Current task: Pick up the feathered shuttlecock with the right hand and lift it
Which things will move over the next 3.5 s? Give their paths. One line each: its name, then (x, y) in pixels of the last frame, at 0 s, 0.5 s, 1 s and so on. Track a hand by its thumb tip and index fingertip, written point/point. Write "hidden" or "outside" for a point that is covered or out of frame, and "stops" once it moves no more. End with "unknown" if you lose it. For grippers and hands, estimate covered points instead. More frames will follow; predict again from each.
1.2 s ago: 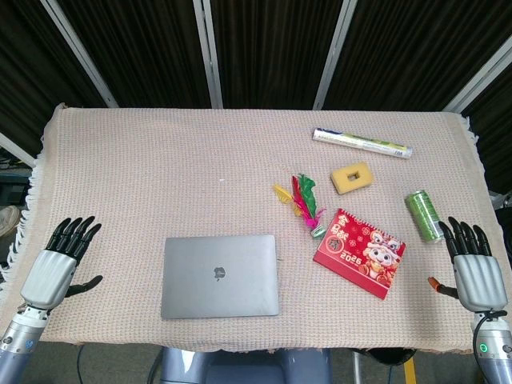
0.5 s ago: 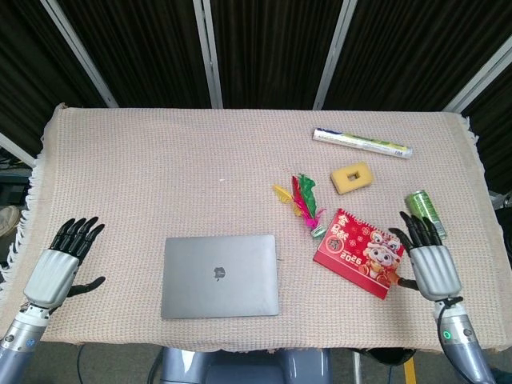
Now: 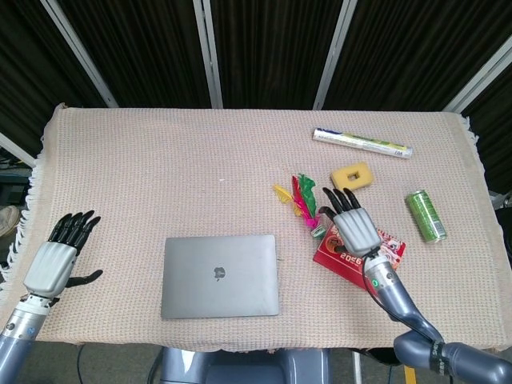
colorful feathered shuttlecock: (302, 205) (302, 205) (302, 205) (302, 205) (300, 203) (313, 202) (336, 206) (342, 208)
left robot hand: (102, 271)/(100, 217) (99, 266)/(95, 212) (98, 263)/(93, 209) (94, 261)/(88, 207) (94, 262)/(88, 207) (99, 267)/(95, 212) (104, 271)/(103, 217) (106, 273)/(106, 218)
right robot hand: (330, 243)/(319, 211) (310, 222)/(301, 190) (301, 215)/(289, 184) (299, 210)/(291, 188) (298, 207)/(290, 184) (313, 207)/(307, 187) (341, 217)/(342, 205) (358, 226)/(364, 220)

